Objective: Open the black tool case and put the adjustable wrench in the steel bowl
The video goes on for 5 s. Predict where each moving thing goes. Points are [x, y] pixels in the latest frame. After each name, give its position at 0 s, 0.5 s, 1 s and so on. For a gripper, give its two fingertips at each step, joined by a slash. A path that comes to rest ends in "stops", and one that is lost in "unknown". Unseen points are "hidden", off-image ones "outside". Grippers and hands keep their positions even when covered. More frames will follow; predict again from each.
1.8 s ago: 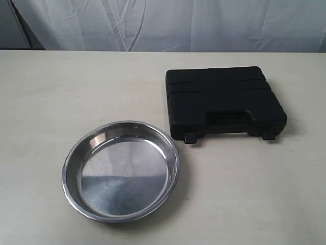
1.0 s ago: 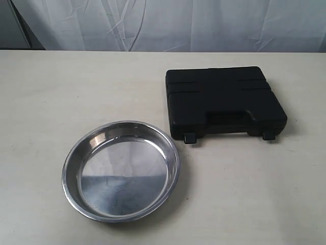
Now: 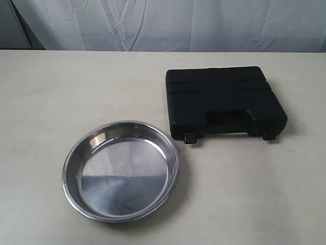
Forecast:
black tool case: [226, 103] [226, 103] [226, 103] [226, 103] [226, 103] [230, 109] [237, 119] [246, 130] [256, 133] [263, 133] [264, 129]
adjustable wrench with black handle: hidden hidden hidden hidden hidden hidden hidden hidden hidden [255, 142] [244, 146]
robot's right gripper: outside [224, 107]/[225, 106] [215, 132]/[224, 120] [216, 131]/[226, 118] [216, 138]/[225, 126] [217, 138]/[225, 126] [219, 134]/[225, 126] [219, 117]/[224, 111] [268, 76]/[275, 70] [246, 72]/[254, 69] [276, 51]/[284, 48]

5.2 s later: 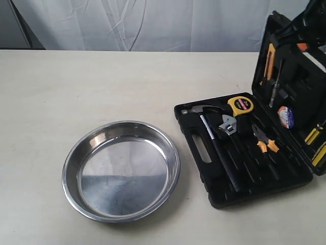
black tool case: [264, 128] [264, 131] [253, 136] [238, 143] stops
round steel bowl: [121, 171] [121, 171] [103, 173] [81, 177] stops
adjustable wrench with black handle: [240, 148] [239, 145] [220, 146] [197, 148] stops
robot's right gripper: [303, 45]/[311, 41] outside [320, 85]/outside outside [251, 96]/[251, 96] [175, 124]/[193, 119] [184, 138]/[202, 133] [185, 144]/[203, 139] [185, 140]/[203, 136] [188, 147]/[206, 142] [190, 150]/[201, 149]

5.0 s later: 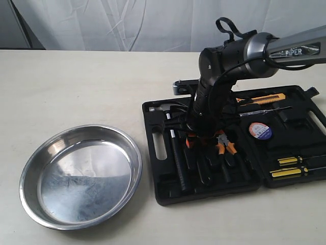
adjustable wrench with black handle: [198, 149] [198, 149] [203, 150] [206, 150] [205, 142] [161, 130] [95, 140] [88, 170] [86, 177] stops
robot's right gripper: [190, 150]/[201, 149] [190, 150]/[201, 149] [191, 147]/[202, 145] [194, 145]/[204, 142] [194, 142]/[204, 138] [146, 123]/[155, 119] [80, 156]/[90, 149] [80, 167]/[89, 159] [71, 123]/[71, 123] [146, 117]/[146, 117] [191, 81]/[191, 81]

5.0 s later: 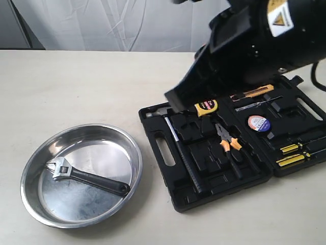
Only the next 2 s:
robot's right gripper: [191, 81]/[191, 81] [278, 102]/[278, 102] outside outside outside

